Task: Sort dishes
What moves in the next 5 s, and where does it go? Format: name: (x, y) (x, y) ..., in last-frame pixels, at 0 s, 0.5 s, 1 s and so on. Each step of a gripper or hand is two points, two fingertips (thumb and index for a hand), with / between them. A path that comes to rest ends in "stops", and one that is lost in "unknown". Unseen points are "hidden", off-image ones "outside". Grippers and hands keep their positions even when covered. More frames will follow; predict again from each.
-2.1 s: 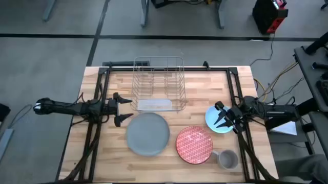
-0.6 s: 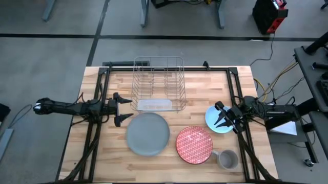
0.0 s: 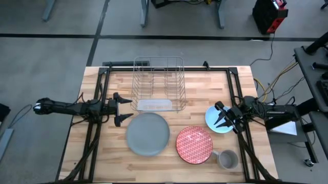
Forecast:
left gripper: (133, 101)/(134, 114) (133, 101)/(134, 114) (133, 101)/(134, 114) (133, 101)/(134, 114) (131, 98)/(132, 112) (129, 96)/(129, 109) (127, 93)/(127, 106) (128, 93)/(129, 107) (131, 94)/(131, 109) (133, 96)/(133, 110) (134, 97)/(135, 111)

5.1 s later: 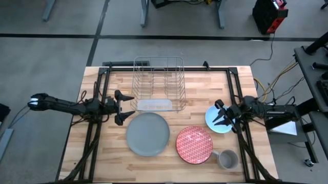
left gripper: (135, 98)/(135, 111) (134, 97)/(133, 109) (128, 91)/(125, 103) (141, 102)/(138, 116) (152, 108)/(149, 124) (157, 112)/(156, 127) (154, 120)/(155, 132) (143, 128)/(146, 136) (132, 131)/(139, 131) (126, 134)/(134, 129) (126, 134)/(134, 130)
right gripper: (212, 122)/(214, 125) (213, 122)/(214, 125) (211, 114)/(212, 117) (212, 104)/(212, 106) (208, 99)/(208, 101) (201, 100)/(201, 102) (201, 102)/(201, 103) (201, 103)/(201, 104) stops

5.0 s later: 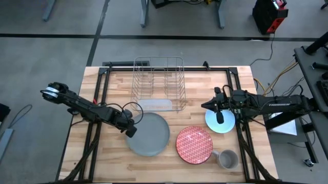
gray plate: (148, 134) (148, 134) (148, 135) (146, 143) (147, 150) (149, 147) (151, 140) (138, 75) (133, 54) (149, 50) (155, 49)
left gripper: (126, 134)/(134, 130) (127, 135)/(133, 131) (129, 135)/(132, 133) (129, 136)/(131, 134) (130, 137)/(132, 136) (131, 131)/(133, 129) (131, 119)/(132, 118) (116, 73)/(116, 75) (118, 55)/(119, 57) (134, 48)/(135, 50) (141, 46)/(142, 48)
right gripper: (201, 105)/(201, 106) (201, 105)/(201, 106) (201, 105)/(201, 106) (201, 105)/(201, 106) (201, 105)/(201, 106) (201, 105)/(201, 106) (200, 105)/(200, 106) (200, 100)/(200, 102) (201, 89)/(201, 90) (202, 83)/(202, 84) (204, 79)/(202, 81)

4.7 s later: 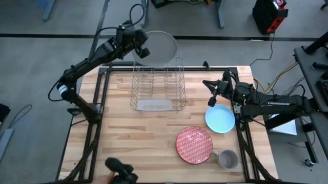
gray plate: (155, 49) (155, 50) (155, 51) (155, 56) (157, 58) stops
left gripper: (140, 45)/(141, 48) (141, 46)/(142, 48) (141, 47)/(142, 49) (142, 50)/(143, 52) (143, 50)/(144, 55) (144, 45)/(146, 53) (157, 64)/(157, 71) (168, 100)/(166, 106) (169, 127)/(167, 130) (174, 138)/(174, 139) (178, 144)/(178, 146)
right gripper: (203, 80)/(202, 82) (204, 78)/(203, 80) (205, 77)/(204, 78) (205, 76)/(204, 78) (205, 76)/(204, 78) (204, 77)/(203, 78) (203, 79)/(202, 81) (201, 88)/(200, 90) (201, 102)/(201, 104) (201, 115)/(202, 118) (200, 125)/(203, 126)
hand on the left: (116, 179)/(113, 172) (118, 172)/(117, 165) (121, 166)/(121, 157) (124, 166)/(124, 158) (125, 167)/(125, 159) (120, 170)/(119, 161) outside outside outside outside outside

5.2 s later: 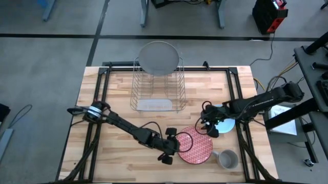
red patterned plate: (194, 145) (195, 145) (194, 144) (193, 143) (193, 141) (192, 136) (190, 131) (188, 130) (189, 128) (193, 125) (196, 125)
left gripper: (179, 145)/(178, 147) (180, 147)/(180, 149) (180, 146)/(180, 148) (180, 146)/(180, 148) (182, 141)/(182, 145) (183, 130)/(183, 137) (180, 125)/(180, 131) (180, 125)/(181, 131) (180, 123)/(183, 137) (182, 123)/(186, 137) (183, 124)/(187, 135)
right gripper: (200, 128)/(204, 128) (200, 130)/(204, 127) (198, 129)/(202, 126) (196, 129)/(201, 125) (195, 127)/(199, 122) (195, 123)/(197, 118) (194, 120)/(195, 116) (192, 120)/(192, 118) (194, 121)/(194, 117) (198, 123)/(197, 117) (201, 122)/(199, 118)

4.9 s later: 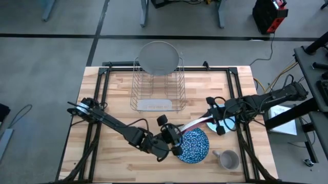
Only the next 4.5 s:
red patterned plate: (196, 125) (198, 127) (200, 131) (202, 134) (184, 84) (175, 66) (171, 60) (167, 62) (162, 63) (161, 63)
left gripper: (184, 124)/(188, 135) (175, 122)/(180, 129) (163, 116)/(168, 123) (151, 111)/(156, 117) (135, 90)/(142, 94) (138, 73)/(142, 80) (142, 52)/(141, 62) (148, 35)/(147, 44) (155, 22)/(155, 29) (159, 28)/(158, 35)
right gripper: (200, 123)/(198, 118) (205, 122)/(203, 118) (208, 124)/(205, 121) (211, 126)/(208, 123) (193, 84)/(194, 81) (181, 66)/(182, 64) (177, 60)/(178, 59) (173, 61)/(174, 59) (167, 62)/(169, 60) (166, 62)/(167, 61)
hand on the left: outside outside outside outside outside outside outside outside (123, 166)/(121, 158) (133, 161)/(133, 152)

